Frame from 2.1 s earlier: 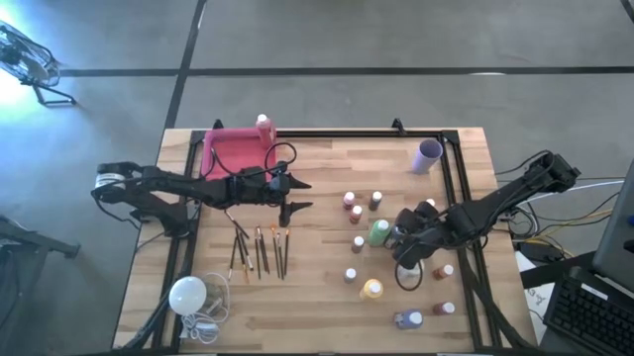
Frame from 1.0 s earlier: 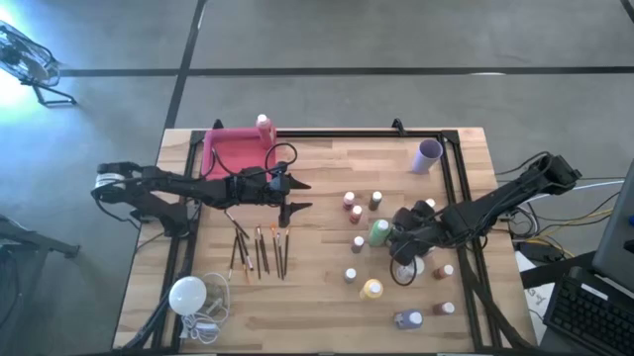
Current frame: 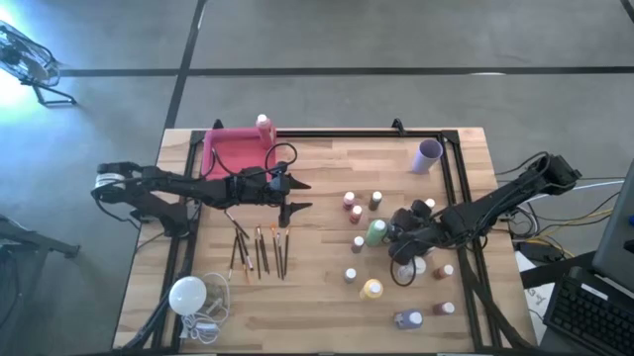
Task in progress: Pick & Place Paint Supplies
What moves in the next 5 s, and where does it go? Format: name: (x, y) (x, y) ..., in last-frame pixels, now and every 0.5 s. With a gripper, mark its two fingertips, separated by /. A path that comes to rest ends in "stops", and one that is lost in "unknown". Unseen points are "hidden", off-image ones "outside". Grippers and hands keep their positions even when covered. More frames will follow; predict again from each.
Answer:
black paint bottle: (393, 233) (395, 224) (397, 215) (378, 212) (358, 210) (341, 207) (332, 206) (327, 205) stops
robot's left gripper: (311, 188)/(312, 204) (311, 188)/(312, 204) (311, 187)/(312, 203) (319, 193)/(317, 210) (322, 197)/(316, 215) (322, 196)/(316, 215) (323, 195)/(318, 214) (328, 189)/(325, 207) (338, 188)/(336, 206) (342, 189)/(340, 208) (343, 193)/(341, 207)
robot's right gripper: (388, 236)/(394, 225) (392, 233)/(397, 223) (396, 221)/(401, 210) (378, 206)/(382, 194) (354, 218)/(355, 205) (341, 218)/(341, 206) (331, 213)/(332, 201) (327, 212)/(328, 200) stops

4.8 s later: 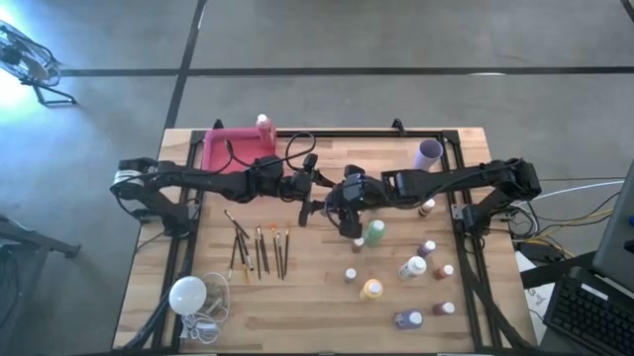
black paint bottle: (329, 204) (327, 203) (327, 203) (306, 185) (285, 168) (263, 150) (249, 135) (249, 130) stops
robot's left gripper: (342, 191)/(340, 206) (342, 195)/(341, 205) (342, 195)/(341, 205) (336, 188)/(336, 198) (298, 155)/(301, 165) (265, 131)/(271, 140) (245, 115)/(252, 120) (246, 109)/(253, 113) (239, 109)/(247, 112) (243, 109)/(250, 112) (247, 112)/(254, 115)

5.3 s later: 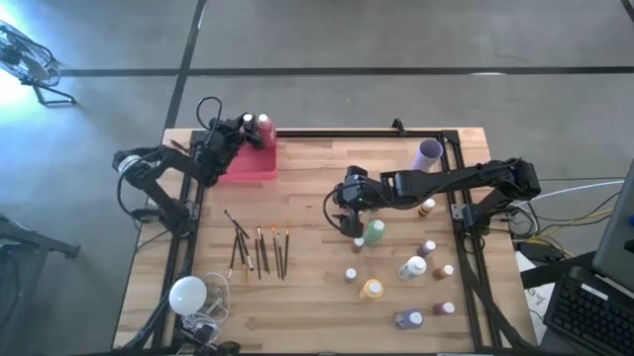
robot's left gripper: (247, 114)/(255, 117) (247, 115)/(254, 117) (247, 114)/(254, 117) (247, 115)/(254, 117) (246, 114)/(256, 118) (242, 107)/(252, 111) (237, 107)/(248, 113) (238, 127)/(241, 129) (242, 139)/(242, 139) stops

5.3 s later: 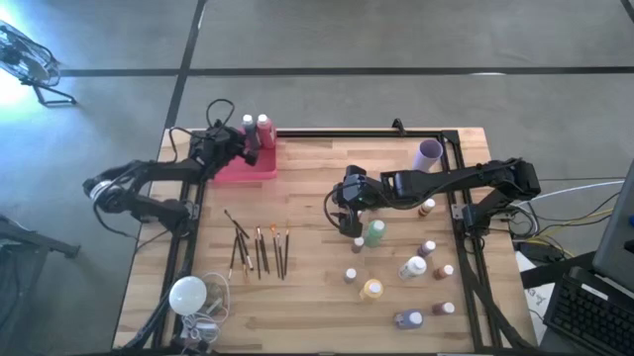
robot's left gripper: (245, 137)/(245, 137) (244, 133)/(244, 133) (256, 148)/(256, 149) (271, 177)/(271, 179) (280, 184)/(279, 187) (286, 182)/(285, 192) stops
robot's right gripper: (331, 214)/(334, 195) (331, 212)/(333, 196) (332, 212)/(333, 198) (347, 221)/(348, 206) (374, 230)/(378, 214) (392, 236)/(398, 222) (398, 239)/(408, 223) (389, 241)/(401, 222) (384, 241)/(393, 223) (385, 242)/(392, 226) (383, 244)/(391, 228)

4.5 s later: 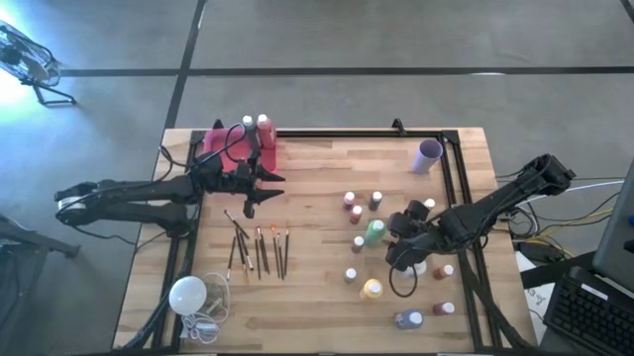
robot's right gripper: (385, 242)/(392, 226) (383, 244)/(391, 228) (380, 239)/(390, 220) (375, 241)/(385, 223) (372, 238)/(382, 222) (368, 238)/(378, 220) (368, 238)/(377, 221) (368, 239)/(376, 223) (365, 238)/(373, 221) (366, 233)/(372, 221) (366, 233)/(372, 222)

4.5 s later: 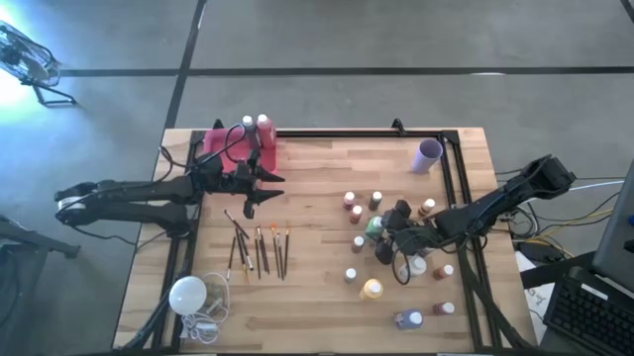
green paint bottle: (374, 229) (374, 228) (373, 227) (366, 222) (349, 219) (331, 219) (321, 219) stops
robot's left gripper: (285, 181)/(285, 192) (285, 181)/(285, 192) (285, 181)/(285, 192) (285, 181)/(285, 192) (286, 186)/(284, 198) (289, 202)/(287, 214) (302, 206)/(299, 219) (319, 211)/(316, 224) (328, 215)/(324, 228) stops
robot's right gripper: (366, 233)/(372, 221) (366, 233)/(372, 222) (366, 233)/(370, 221) (359, 225)/(363, 211) (344, 223)/(347, 208) (323, 226)/(324, 212) (316, 226)/(317, 211) stops

